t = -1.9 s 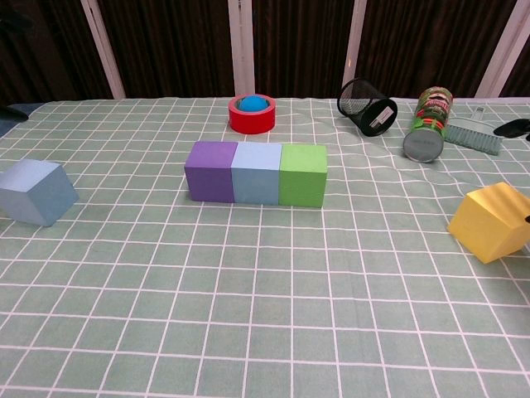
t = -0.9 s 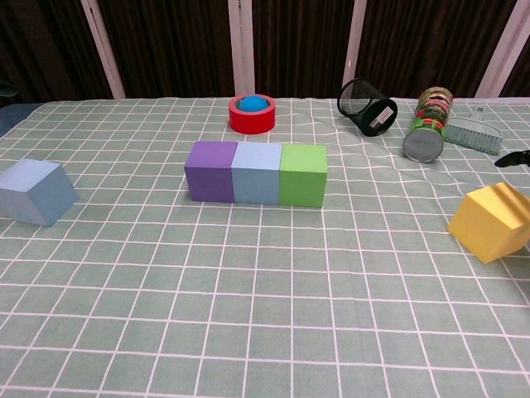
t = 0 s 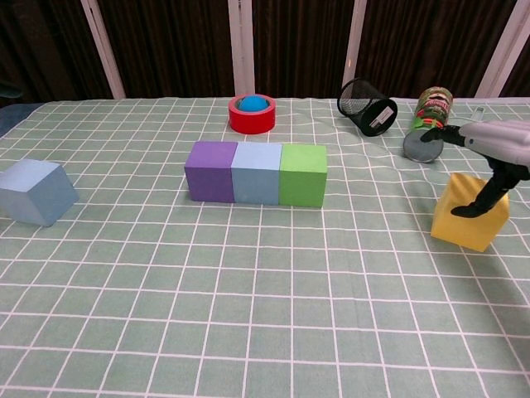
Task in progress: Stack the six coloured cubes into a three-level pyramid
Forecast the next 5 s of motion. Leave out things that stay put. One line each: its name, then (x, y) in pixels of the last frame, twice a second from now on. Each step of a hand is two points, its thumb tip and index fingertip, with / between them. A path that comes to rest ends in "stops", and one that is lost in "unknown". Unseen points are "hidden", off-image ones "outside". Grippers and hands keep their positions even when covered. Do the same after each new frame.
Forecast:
yellow cube: (470, 212) (470, 212) (470, 214) (450, 192) (396, 141) (344, 121) (311, 133) (298, 133) (287, 132) (281, 133) (280, 132)
right robot hand: (452, 211)/(421, 139) (466, 219)/(443, 149) (470, 222)/(458, 153) (452, 199)/(438, 127) (400, 148)/(377, 74) (347, 127)/(322, 57) (311, 138)/(283, 74) (298, 136)/(273, 75) (286, 133)/(266, 74) (280, 135)/(262, 74) (279, 135)/(261, 73)

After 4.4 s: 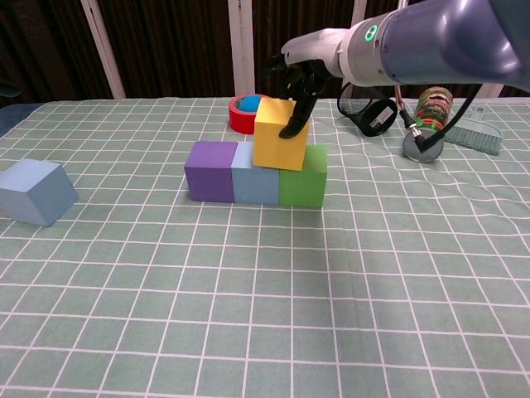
right robot hand: (280, 135)/(263, 74) (279, 135)/(262, 73) (277, 132)/(258, 72) (276, 131)/(255, 71) (278, 134)/(256, 74) (279, 137)/(258, 77) (279, 136)/(257, 77) (280, 137)/(258, 78) (279, 139)/(258, 81) (281, 143)/(259, 85) (287, 144)/(264, 84)

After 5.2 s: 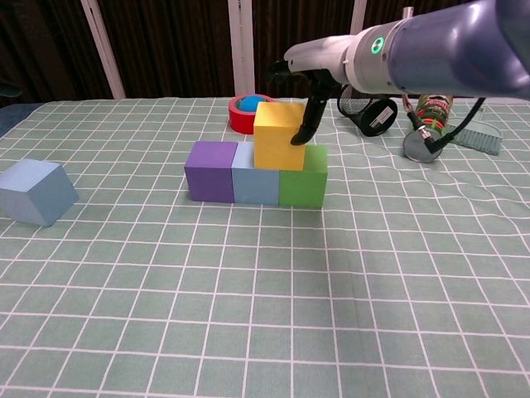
left robot hand: (22, 92)/(2, 12) (25, 92)/(6, 12) (33, 114)/(34, 24) (26, 146)/(42, 59) (3, 178)/(25, 112) (0, 195)/(42, 127) (17, 200)/(63, 130) (39, 195)/(80, 126) (25, 197)/(63, 127) (12, 196)/(49, 127) (22, 194)/(57, 129)
right robot hand: (291, 143)/(267, 82) (428, 125)/(406, 46) (513, 52)/(509, 0) outside outside outside outside outside outside outside outside

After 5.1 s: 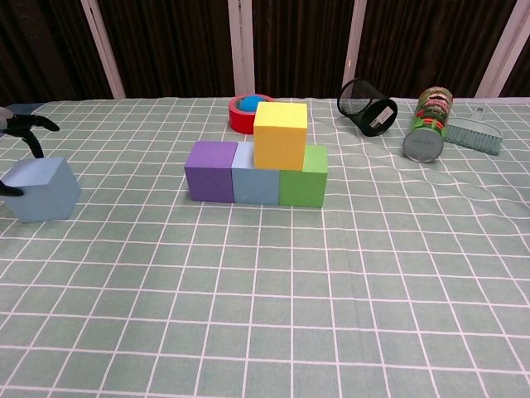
light blue cube: (41, 190) (45, 187) (78, 134) (150, 97) (197, 104) (210, 117) (216, 122) (222, 126) (227, 129) stops
left robot hand: (23, 193)/(59, 129) (31, 187)/(64, 129) (61, 134)/(93, 73) (134, 93)/(167, 32) (185, 98)/(220, 41) (201, 111)/(236, 58) (209, 117)/(241, 65) (216, 121)/(247, 69) (221, 124)/(251, 72) stops

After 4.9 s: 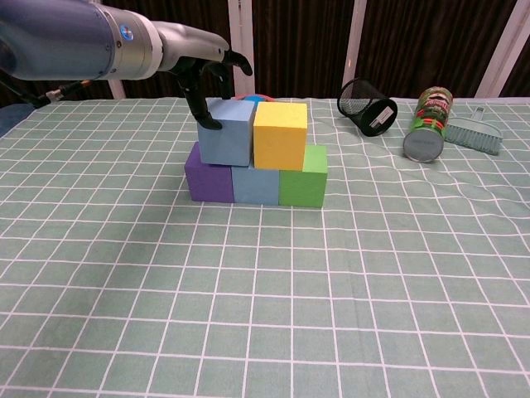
left robot hand: (220, 128)/(250, 75) (220, 127)/(248, 75) (223, 126)/(252, 72) (227, 127)/(255, 72) (230, 130)/(256, 75) (229, 132)/(256, 77) (221, 140)/(253, 79) (214, 142)/(246, 79) (190, 151)/(219, 87) (159, 163)/(189, 97) (171, 172)/(204, 106)

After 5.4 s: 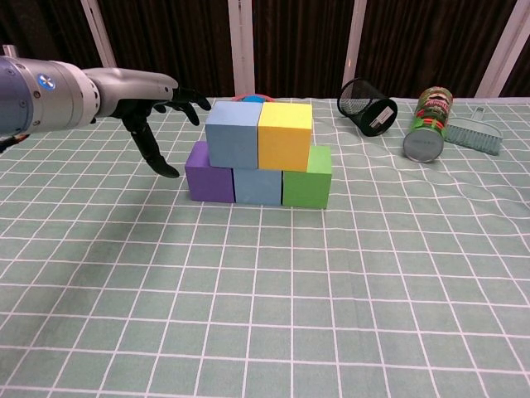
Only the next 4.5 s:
left robot hand: (178, 176)/(210, 109) (181, 177)/(212, 110) (173, 173)/(205, 106) (115, 155)/(141, 73) (65, 126)/(68, 40) (32, 103)/(17, 16) (31, 99)/(10, 13) (30, 99)/(10, 14) (33, 103)/(12, 17) (33, 103)/(13, 17)

